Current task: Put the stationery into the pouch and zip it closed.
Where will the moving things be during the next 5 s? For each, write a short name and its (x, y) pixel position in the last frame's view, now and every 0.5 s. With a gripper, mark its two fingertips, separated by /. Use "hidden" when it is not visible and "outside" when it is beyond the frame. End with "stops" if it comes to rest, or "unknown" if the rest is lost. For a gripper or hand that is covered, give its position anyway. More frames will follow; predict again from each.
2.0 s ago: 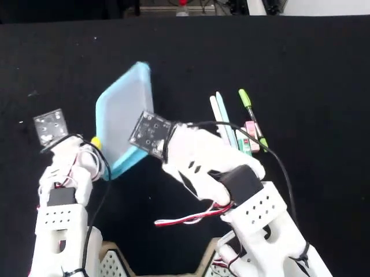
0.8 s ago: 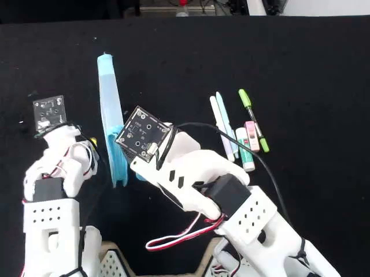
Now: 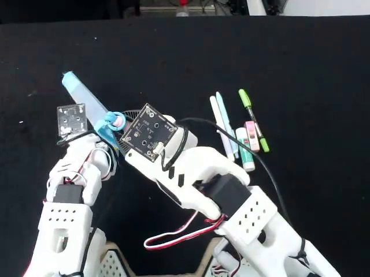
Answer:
blue mesh zipper pouch: (105, 120) (110, 121) (110, 122) (110, 123) (109, 123) (108, 123) (109, 124) (118, 129) (128, 130) (132, 131) (132, 132)
left gripper: (102, 144)/(108, 143) (108, 146)/(117, 147) (85, 138)/(101, 137) (62, 131)/(85, 127) (59, 126)/(85, 124) (70, 124)/(97, 126) (81, 122)/(108, 127) (87, 122)/(111, 127) (89, 125)/(113, 130) (93, 128)/(119, 133) (96, 132)/(123, 135)
right gripper: (114, 123)/(121, 114) (117, 125)/(124, 115) (117, 127)/(124, 117) (118, 130)/(125, 120) (119, 131)/(126, 121) (119, 131)/(126, 121) (120, 131)/(127, 122) (124, 135)/(131, 124) (126, 136)/(134, 123) stops

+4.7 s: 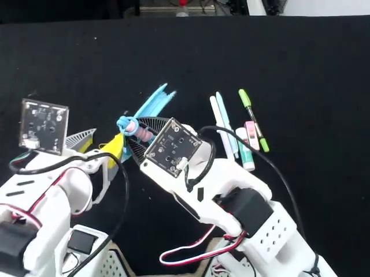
blue mesh zipper pouch: (132, 131) (131, 132) (129, 132) (128, 132) (134, 136) (138, 137) (135, 134) (129, 129) (118, 123) (110, 120) (113, 121)
left gripper: (96, 129)/(122, 133) (96, 133)/(123, 137) (81, 130)/(109, 130) (75, 130)/(104, 129) (82, 137)/(117, 141) (101, 137)/(135, 143) (101, 136)/(131, 141) (92, 131)/(110, 134) (78, 124)/(84, 126) (65, 119)/(72, 120) (70, 114)/(77, 116)
right gripper: (125, 133)/(135, 119) (125, 133)/(134, 120) (139, 122)/(148, 110) (147, 117)/(155, 105) (152, 114)/(162, 101) (153, 114)/(163, 100) (153, 114)/(162, 101) (152, 115)/(160, 102) (151, 114)/(160, 101) (153, 111)/(162, 98) (159, 108)/(168, 95)

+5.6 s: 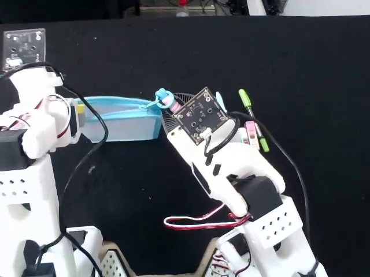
blue mesh zipper pouch: (117, 119) (119, 119) (110, 114) (113, 117) (113, 117) (113, 118) (113, 119) (109, 120) stops
left gripper: (75, 106)/(82, 107) (78, 109)/(85, 110) (70, 112)/(76, 114) (74, 117)/(79, 119) (74, 117)/(80, 119) (74, 118)/(80, 119) (74, 119)/(80, 121) (70, 120)/(76, 122) (69, 121)/(74, 123) stops
right gripper: (162, 107)/(172, 94) (161, 107)/(171, 95) (160, 108)/(169, 95) (163, 110)/(172, 99) (164, 113)/(172, 102) (164, 115)/(172, 104) (166, 114)/(173, 104) (182, 117)/(203, 106) (208, 112)/(232, 104) (236, 103)/(257, 101) (241, 103)/(258, 102)

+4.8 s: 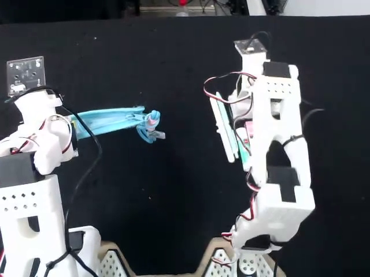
green and black pen: hidden (254, 121) (254, 121) (260, 124) (282, 129) hidden hidden hidden (303, 200) (304, 204) (308, 215)
right gripper: (242, 105)/(260, 104) (239, 100)/(254, 98) (240, 99)/(250, 97) (245, 102)/(254, 99) (270, 105)/(280, 104) (293, 130)/(303, 129) (297, 163)/(307, 161) (294, 169)/(304, 167) (292, 174)/(302, 171) (291, 178)/(301, 175) (290, 180)/(300, 176)

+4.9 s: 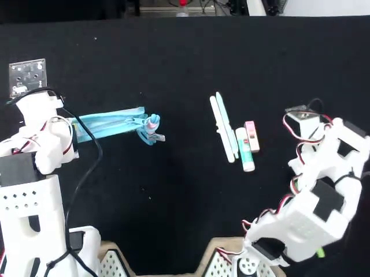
green and black pen: (308, 215) hidden hidden (132, 117) (123, 116) (121, 114) (110, 125) (103, 130) stops
right gripper: (292, 186)/(302, 182) (280, 156)/(292, 152) (213, 132)/(227, 122) (146, 109)/(161, 91) (121, 103)/(135, 87) (118, 99)/(131, 86) (109, 115)/(120, 101) (113, 130)/(122, 116) (133, 142)/(149, 122) (142, 142)/(163, 118) (144, 135)/(163, 112)

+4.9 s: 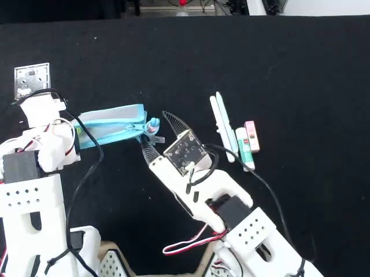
right gripper: (142, 136)/(162, 111) (153, 132)/(166, 116) (161, 131)/(170, 119) (167, 132)/(175, 121) (191, 123)/(206, 113) (228, 117)/(249, 112) (245, 124)/(267, 122) (245, 129)/(264, 127) (247, 131)/(261, 129) (264, 132)/(275, 130) (286, 134)/(297, 132)

